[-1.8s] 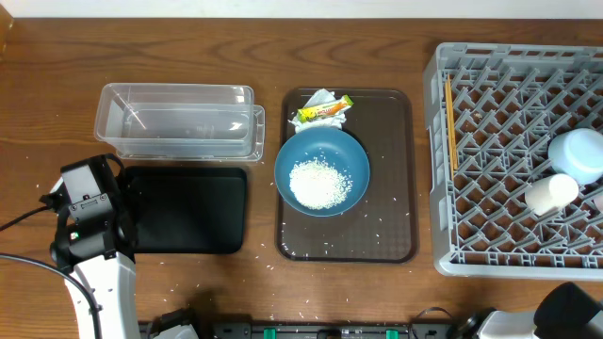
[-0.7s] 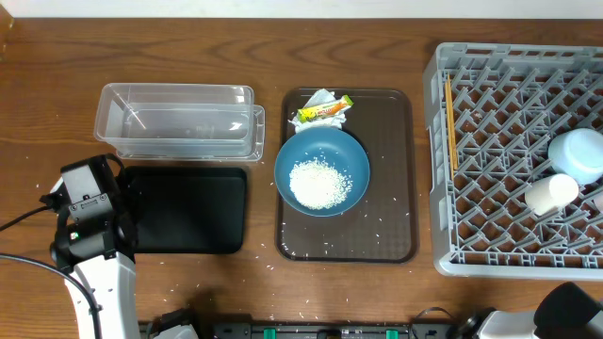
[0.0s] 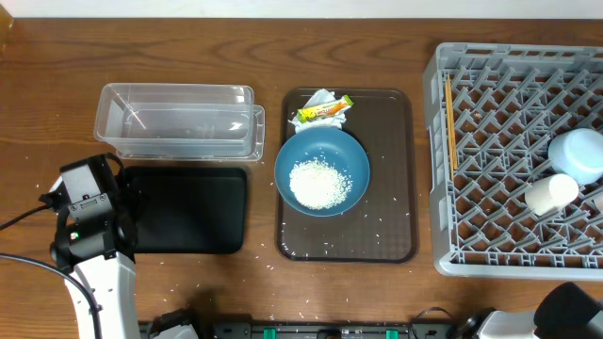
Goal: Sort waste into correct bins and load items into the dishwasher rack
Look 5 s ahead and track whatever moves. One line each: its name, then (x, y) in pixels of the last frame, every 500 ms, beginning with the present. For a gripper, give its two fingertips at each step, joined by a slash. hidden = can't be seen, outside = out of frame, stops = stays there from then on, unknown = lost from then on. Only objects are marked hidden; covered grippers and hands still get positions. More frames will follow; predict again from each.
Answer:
blue plate: (322, 171) (322, 171) (322, 171) (322, 171) (322, 171) (324, 173) (325, 174) (326, 174) (325, 174) (322, 175) (307, 171)
robot's left gripper: (98, 235)/(125, 195) (169, 172)/(184, 139) (225, 161)/(261, 142) (279, 168)/(324, 171) (326, 163)/(358, 171) (337, 173)/(368, 184) (353, 185)/(382, 198) (355, 189)/(377, 198) (354, 196)/(368, 202) (360, 196)/(361, 197) (363, 183)/(364, 183)

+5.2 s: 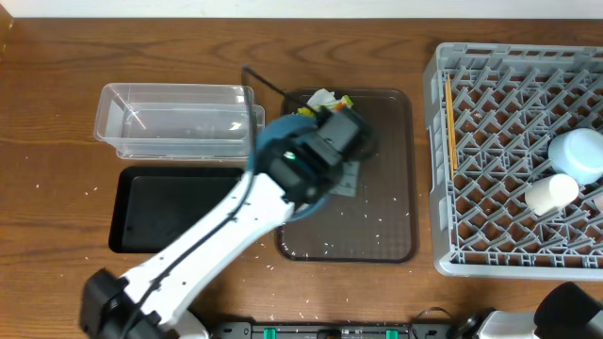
blue plate: (296, 169) (242, 166) (215, 167) (208, 173) (201, 178) (195, 183) (187, 179) (179, 177) (175, 180) (172, 179) (176, 175)
white rice: hidden (240, 188) (218, 190) (208, 197) (198, 204) (190, 210) (187, 216) stops
robot's left gripper: (338, 171)/(339, 171) (291, 154)/(292, 154) (248, 139)/(249, 138) (235, 148)/(236, 147) (216, 142)/(216, 141) (197, 150)/(197, 149) (178, 146)/(178, 146) (172, 142)/(172, 141) (154, 145)/(154, 144) stops

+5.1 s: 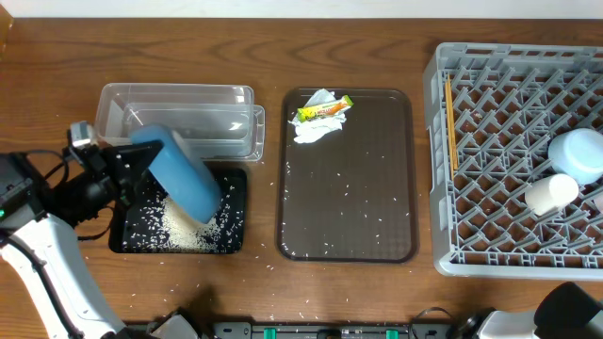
blue plate: (177, 174) (222, 164) (309, 153) (328, 164) (323, 184) (327, 184) (331, 184) (330, 184) (351, 209) (357, 215) (357, 215)
robot's left gripper: (161, 145)/(161, 144) (225, 144)/(226, 144) (336, 156)/(337, 156) (368, 174)/(369, 175) (376, 189)/(378, 190) (362, 181)/(382, 191) (332, 165)/(333, 165) (354, 205)/(355, 205) (377, 247)/(378, 247) (353, 192)/(371, 200) (288, 123)/(320, 126)

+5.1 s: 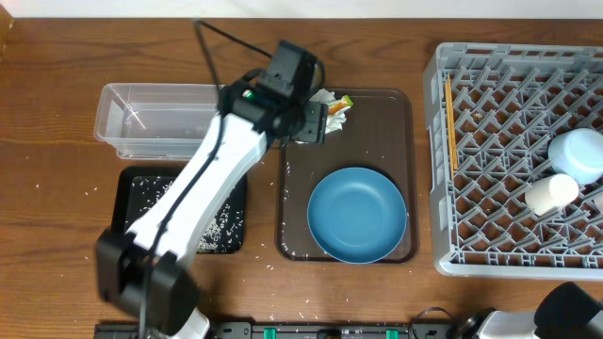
crumpled white napkin: (318, 117) (318, 117) (318, 117) (319, 117) (319, 121) (319, 127) hidden hidden hidden hidden (188, 134)
yellow snack wrapper: (325, 108) (325, 108) (325, 108) (325, 108) hidden hidden (338, 131) stops
robot's left gripper: (290, 122)/(322, 126) (310, 136)/(338, 142) (308, 133)/(335, 139) (301, 128)/(324, 134) (310, 127)/(316, 128) (321, 144)/(322, 144) (335, 122)/(336, 123) (264, 87)/(265, 87) (189, 98)/(190, 97) (166, 118)/(168, 114) (176, 102)/(196, 72)

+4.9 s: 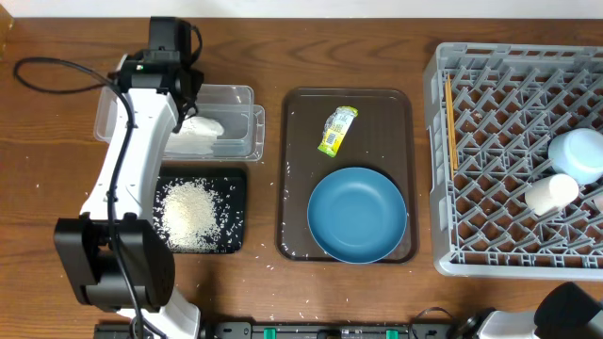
yellow snack wrapper: (337, 131) (337, 131) (337, 131) (337, 131) (337, 131) hidden hidden hidden (220, 115) stops
robot's left gripper: (168, 113)/(184, 81) (255, 81)/(291, 81) (307, 111)/(336, 122) (321, 124)/(347, 135) (330, 134)/(335, 136) (279, 68)/(280, 68) (175, 107)/(176, 103) (182, 115)/(185, 94) (181, 120)/(186, 91) (152, 145)/(165, 111) (125, 229)/(151, 182)

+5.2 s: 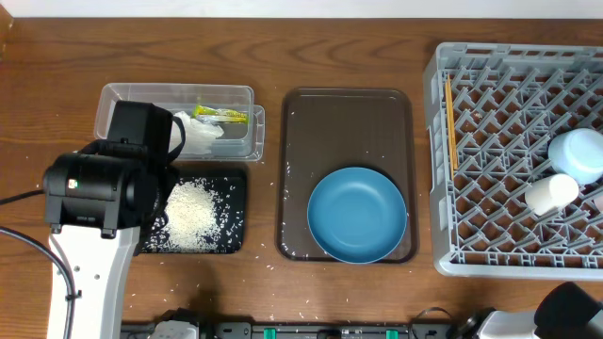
robot's left gripper: (124, 232)/(151, 184) (131, 233)/(157, 185) (116, 222)/(143, 173) (45, 227)/(80, 178) (14, 254)/(42, 199) stops
robot's right gripper: outside outside outside outside (531, 102)/(572, 130) (358, 150)/(405, 129) (298, 176)/(333, 157) (295, 215)/(328, 200) (303, 223)/(333, 210) (303, 225)/(330, 214) (312, 223)/(322, 219)

